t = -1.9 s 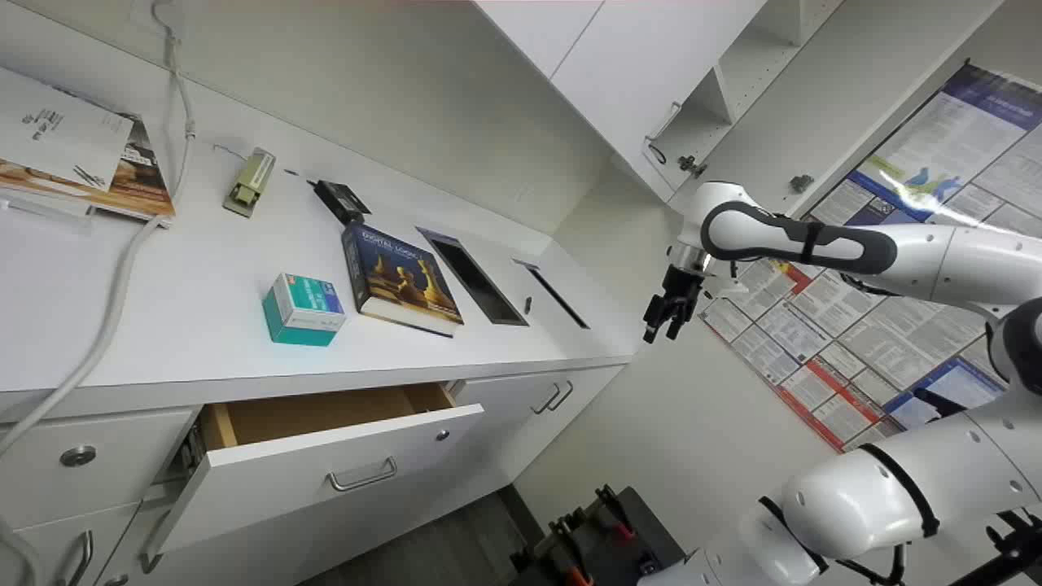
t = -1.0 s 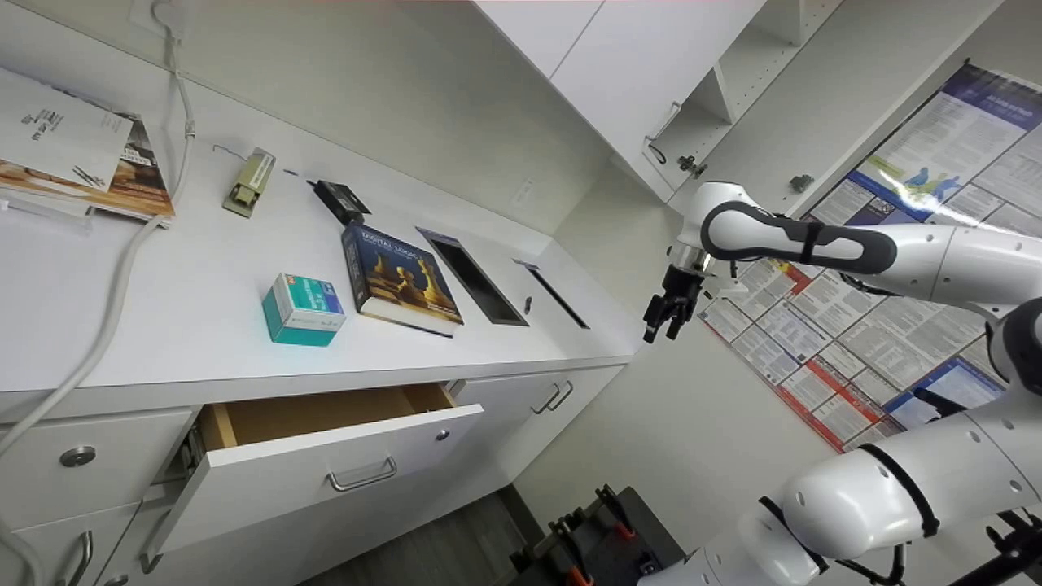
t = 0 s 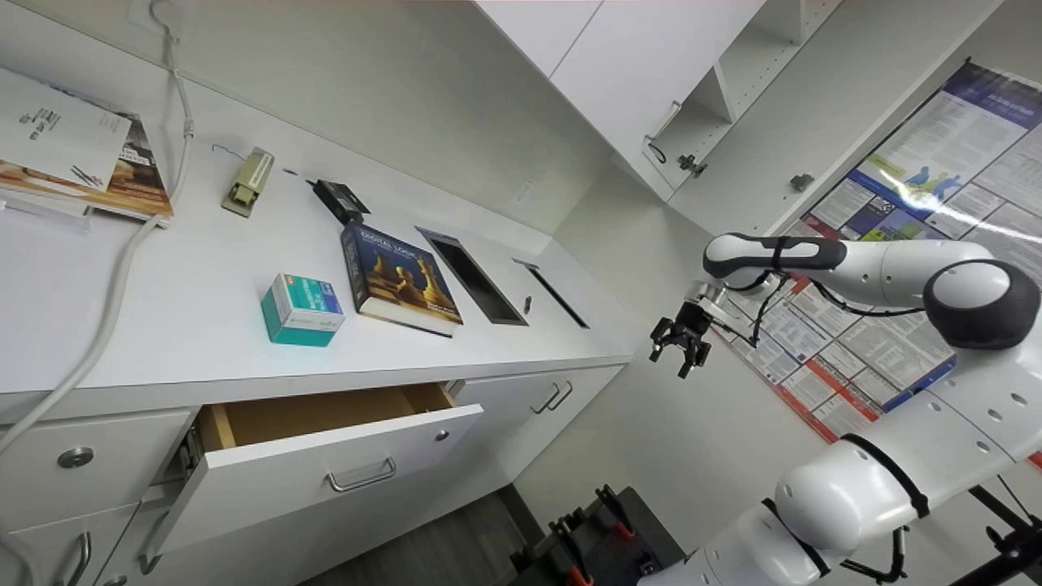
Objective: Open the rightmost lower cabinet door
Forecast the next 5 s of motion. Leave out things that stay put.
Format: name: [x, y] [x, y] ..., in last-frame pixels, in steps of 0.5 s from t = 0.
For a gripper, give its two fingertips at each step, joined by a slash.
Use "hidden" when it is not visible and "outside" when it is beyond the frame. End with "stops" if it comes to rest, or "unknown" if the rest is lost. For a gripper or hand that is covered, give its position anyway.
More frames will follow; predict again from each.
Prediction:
gripper: [678, 375]/[653, 360] [671, 389]/[645, 369] [664, 399]/[640, 372] [645, 403]/[625, 373] [640, 401]/[622, 371] [630, 400]/[619, 375] [618, 404]/[611, 381] [613, 397]/[613, 380] [597, 398]/[604, 391] [585, 398]/[594, 395] [583, 398]/[592, 394]

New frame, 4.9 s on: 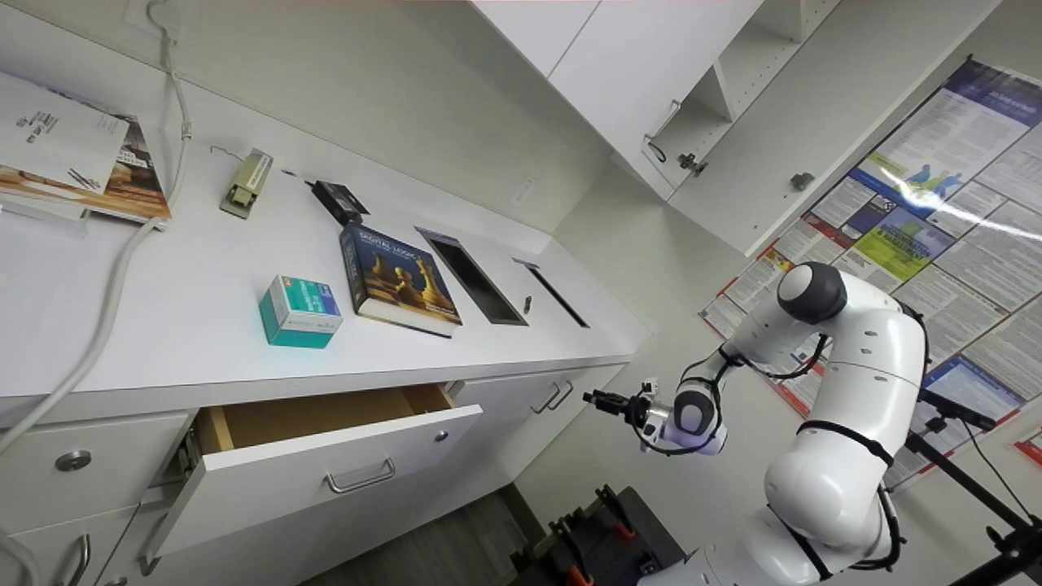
white cabinet door: [534, 430] [534, 430] [534, 430] [534, 430] [534, 431] [538, 439] [547, 453] [560, 465] [572, 471] stops
gripper: [584, 398]/[593, 394] [577, 397]/[587, 392] [566, 395]/[578, 393] [561, 395]/[568, 394] [559, 395]/[560, 395] [569, 406]/[570, 405] [597, 434]/[597, 433] [620, 453]/[620, 449] [657, 459]/[657, 446] [699, 452]/[703, 433] [712, 448]/[714, 424]

